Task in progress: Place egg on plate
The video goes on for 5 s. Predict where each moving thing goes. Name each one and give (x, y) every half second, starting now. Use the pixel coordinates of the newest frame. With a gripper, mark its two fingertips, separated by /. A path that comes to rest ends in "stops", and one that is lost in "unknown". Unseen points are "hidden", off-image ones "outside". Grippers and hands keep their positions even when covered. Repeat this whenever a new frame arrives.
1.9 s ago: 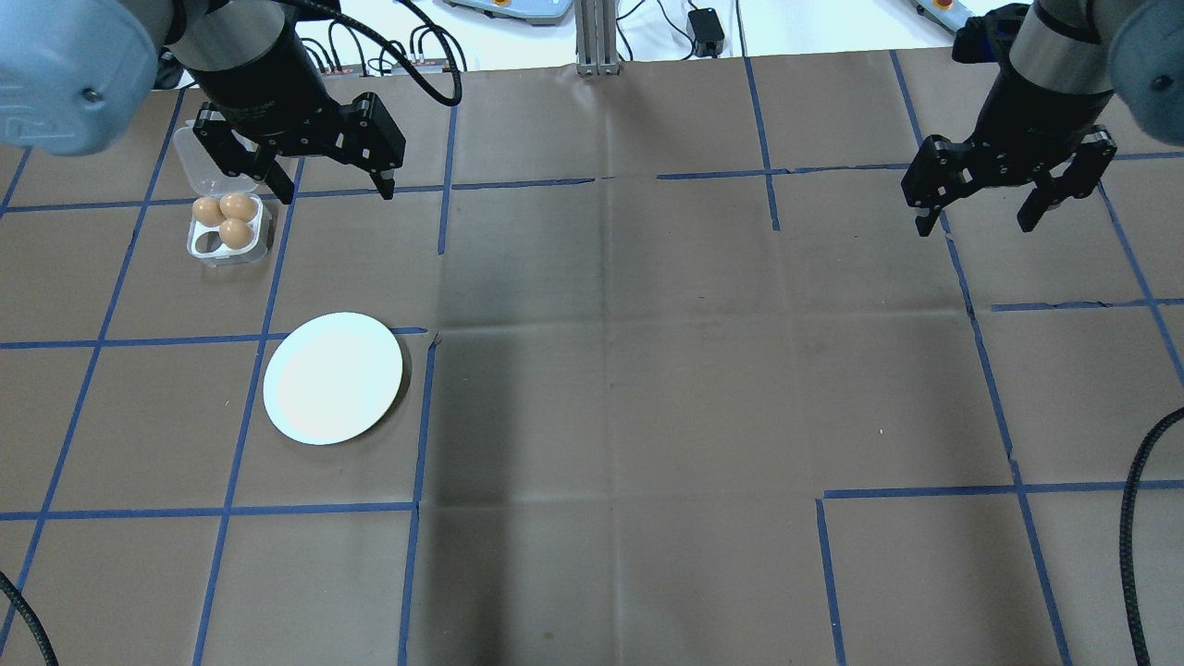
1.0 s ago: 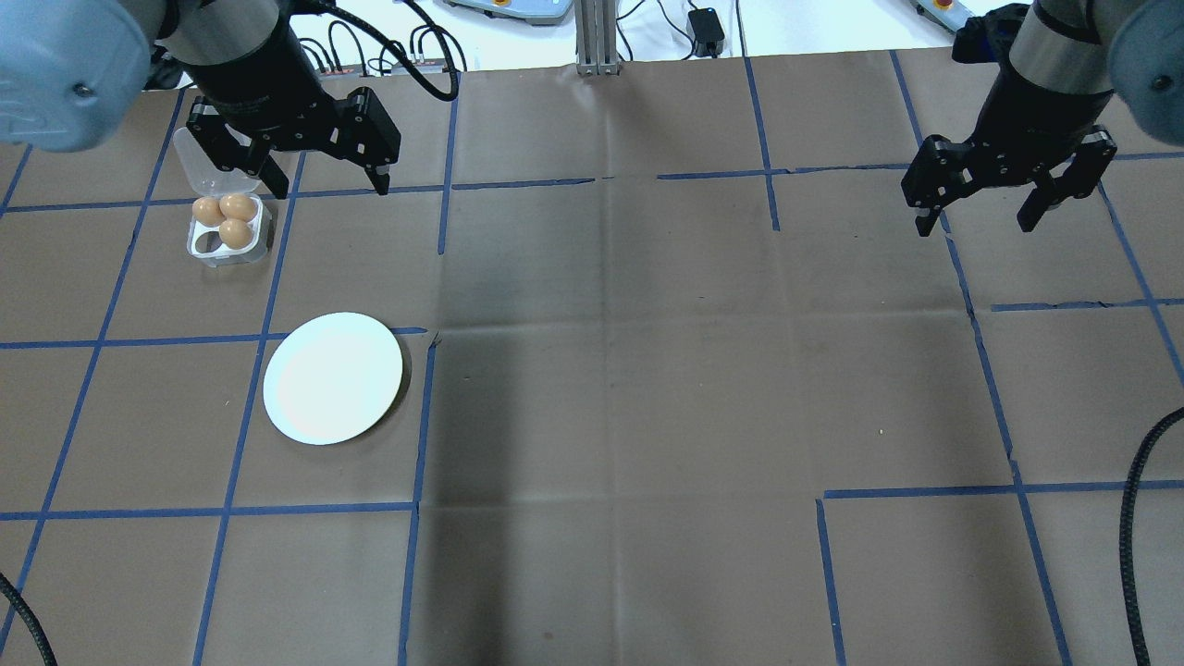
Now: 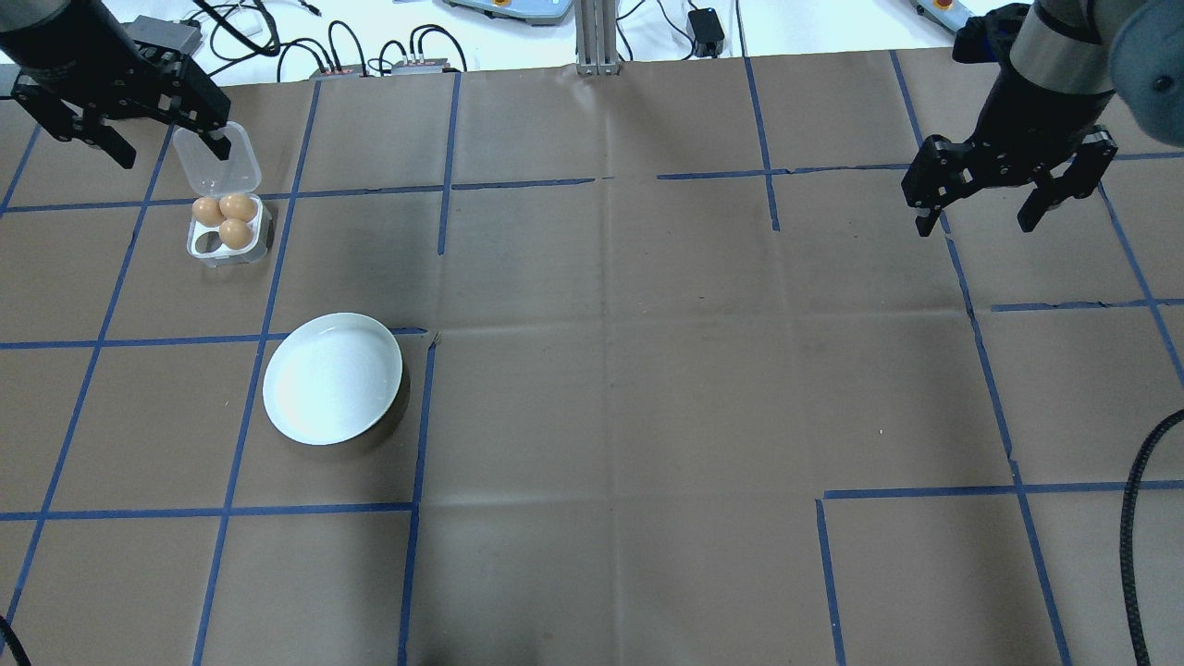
brown egg: (235, 233) (235, 233) (235, 233) (235, 233) (235, 233) (235, 233) (235, 233) (234, 233) (230, 233) (218, 224) (192, 207)
robot's left gripper: (137, 159)/(226, 152) (83, 101)/(162, 99) (96, 142)/(165, 140) (151, 195)/(214, 194) (191, 234)/(250, 234) (198, 235)/(254, 235) (203, 233)/(250, 233) (216, 236)/(247, 236) (225, 235)/(240, 235) (221, 228)/(231, 228) (182, 203)/(191, 203)

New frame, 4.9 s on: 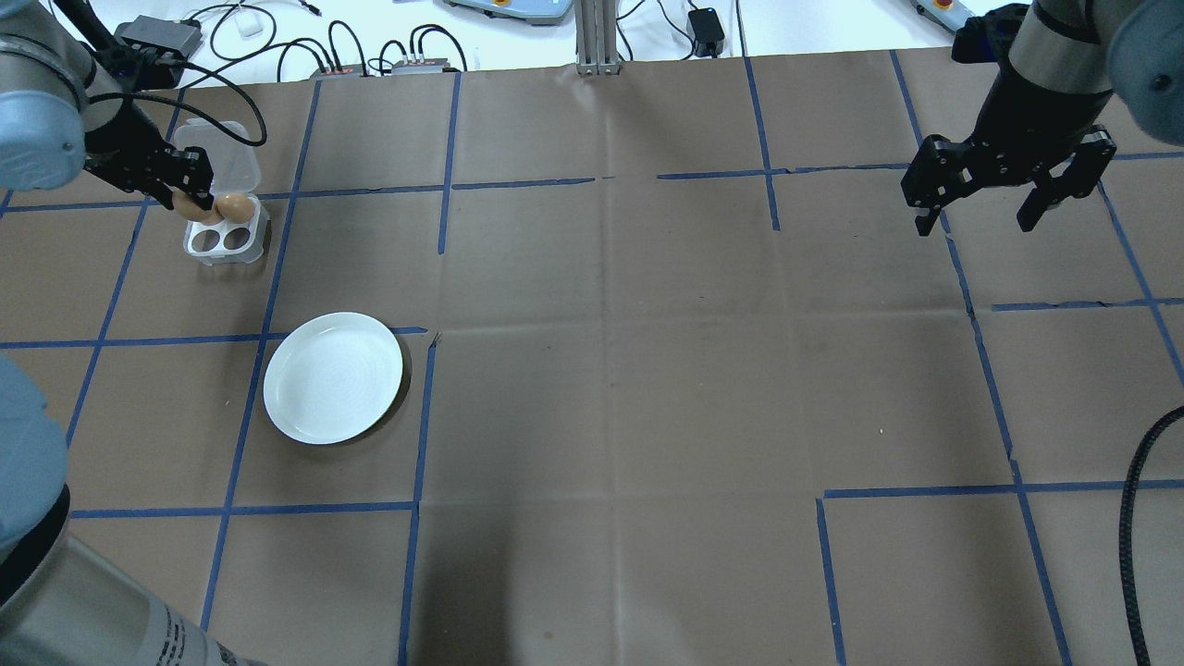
brown egg: (192, 205) (188, 218) (263, 275) (315, 325) (333, 348) (332, 346) (330, 333) stops
robot's left gripper: (190, 206)/(199, 206) (173, 214)/(183, 213) (271, 268)/(281, 267) (318, 336)/(328, 335) (316, 353)/(353, 351) (295, 342)/(361, 338) (269, 309)/(339, 305) (202, 235)/(276, 228) (131, 193)/(202, 187) (118, 180)/(183, 188) (133, 172)/(175, 207)

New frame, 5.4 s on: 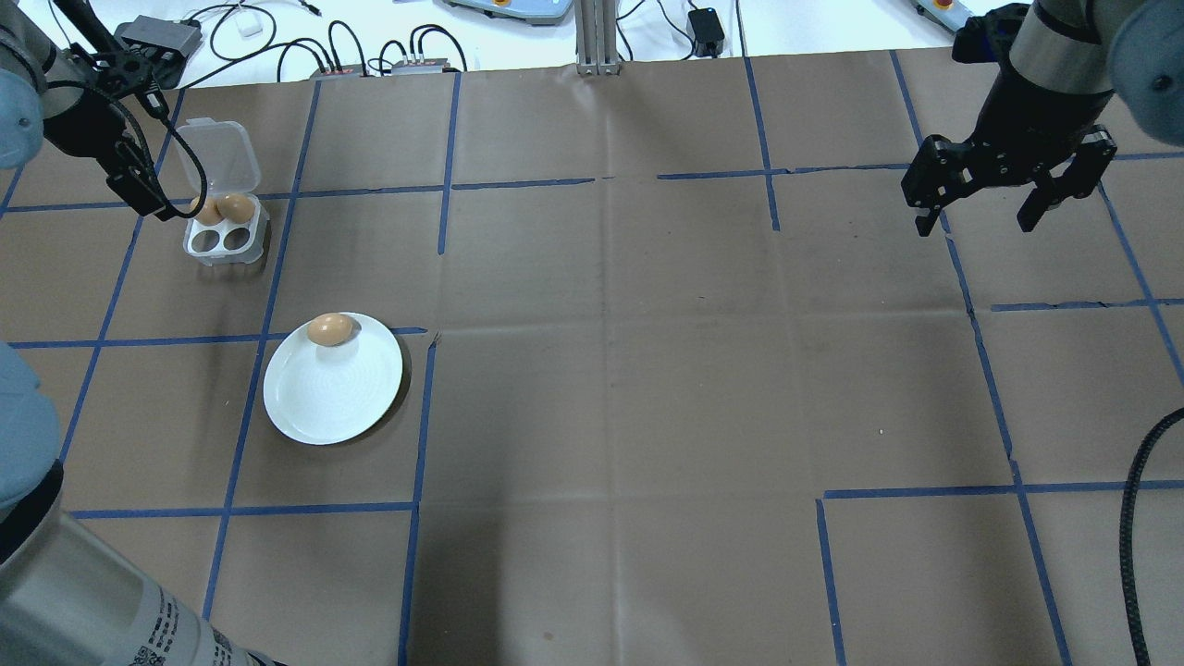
brown egg: (207, 211) (207, 211) (207, 211) (207, 211) (207, 211) (207, 211) (208, 210) (207, 208) (206, 206) (212, 201) (188, 183)
robot's left gripper: (147, 167)/(169, 214) (157, 153)/(166, 202) (179, 161)/(185, 207) (198, 177)/(203, 221) (205, 185)/(209, 227) (206, 188)/(210, 226) (209, 196)/(212, 225) (196, 199)/(199, 226) (199, 199)/(202, 218) (204, 198)/(207, 210) (185, 179)/(188, 191)

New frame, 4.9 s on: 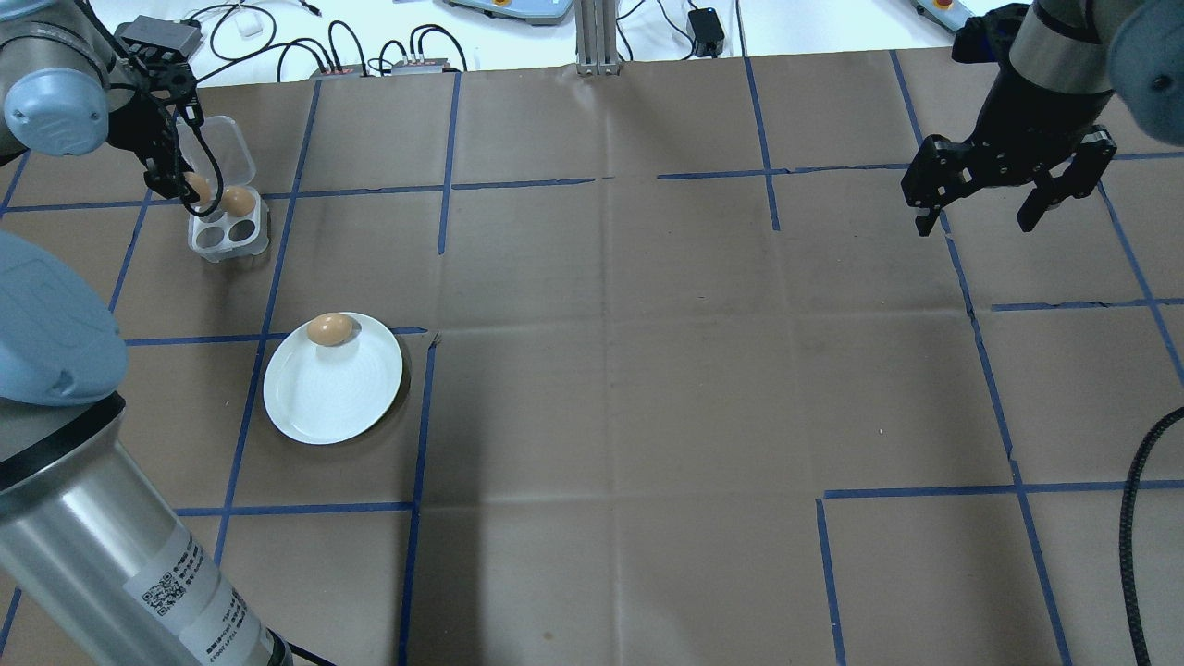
brown egg: (194, 187) (154, 165) (183, 206) (253, 277) (308, 337) (332, 360) (348, 370) (370, 343) (380, 357) stops
robot's left gripper: (190, 183)/(193, 195) (150, 158)/(153, 172) (158, 198)/(164, 212) (251, 265)/(262, 277) (302, 332)/(318, 340) (323, 361)/(347, 366) (308, 357)/(371, 364) (293, 322)/(359, 329) (249, 280)/(321, 282) (176, 207)/(249, 202) (150, 143)/(217, 136)

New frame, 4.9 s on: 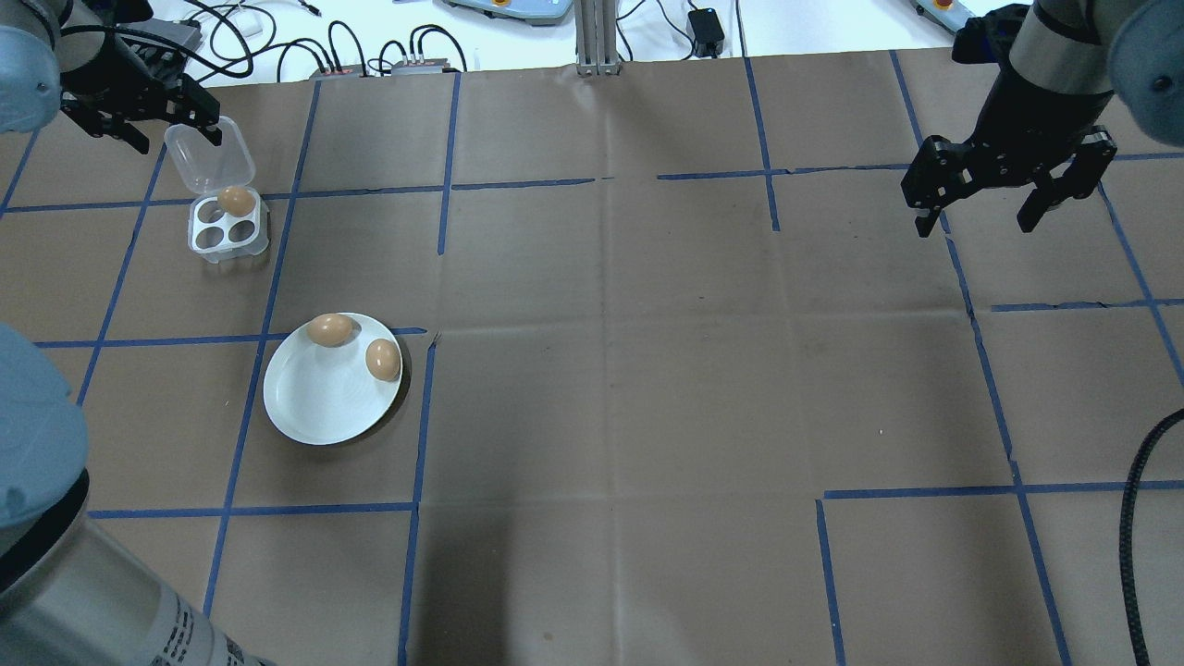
brown egg: (237, 200) (237, 200) (237, 200) (237, 200) (233, 201) (229, 202) (228, 202) (227, 202) (220, 194) (199, 180) (193, 203)
robot's left gripper: (149, 147)/(218, 141) (165, 154)/(226, 146) (197, 199)/(254, 190) (201, 207)/(255, 201) (212, 209)/(249, 205) (209, 203)/(243, 199) (207, 201)/(242, 197) (218, 204)/(239, 202) (216, 198)/(232, 196) (185, 175)/(202, 173) (185, 201)/(203, 199)

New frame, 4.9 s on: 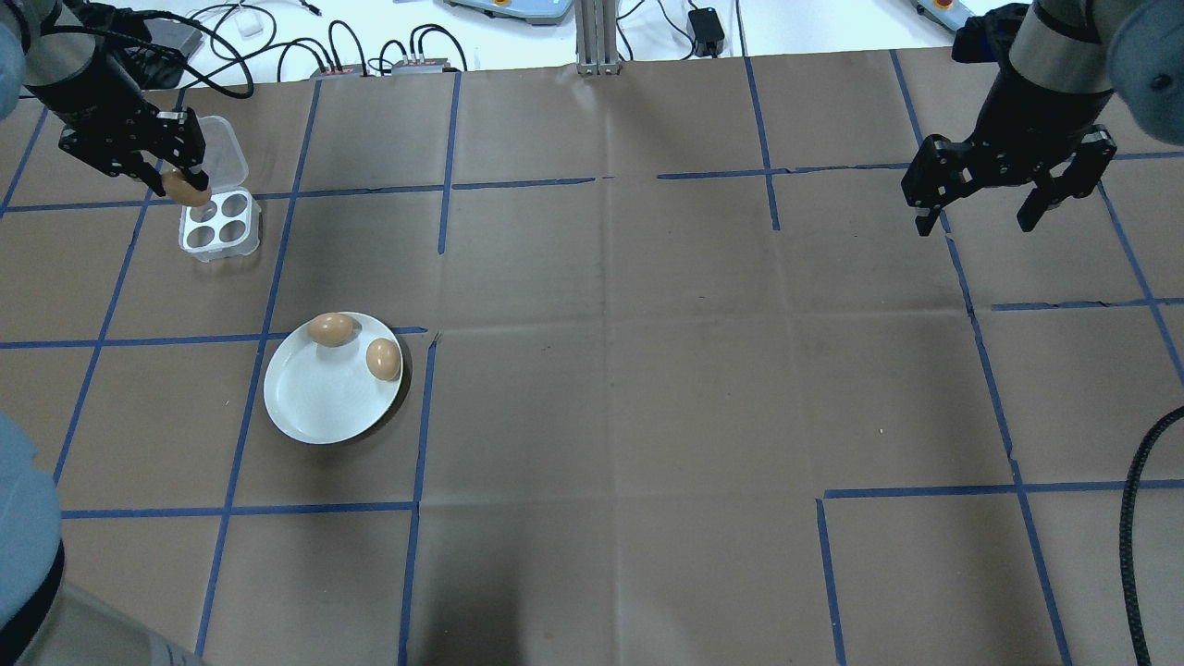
brown egg: (185, 187) (241, 291) (291, 361) (315, 381) (334, 393) (340, 420) stops
robot's left gripper: (178, 189)/(195, 187) (234, 294)/(252, 292) (287, 365)/(303, 363) (279, 380)/(340, 372) (268, 368)/(336, 359) (217, 286)/(293, 276) (198, 211)/(289, 193) (276, 223)/(372, 206) (277, 254)/(374, 248) (270, 248)/(366, 247) (271, 219)/(366, 218)

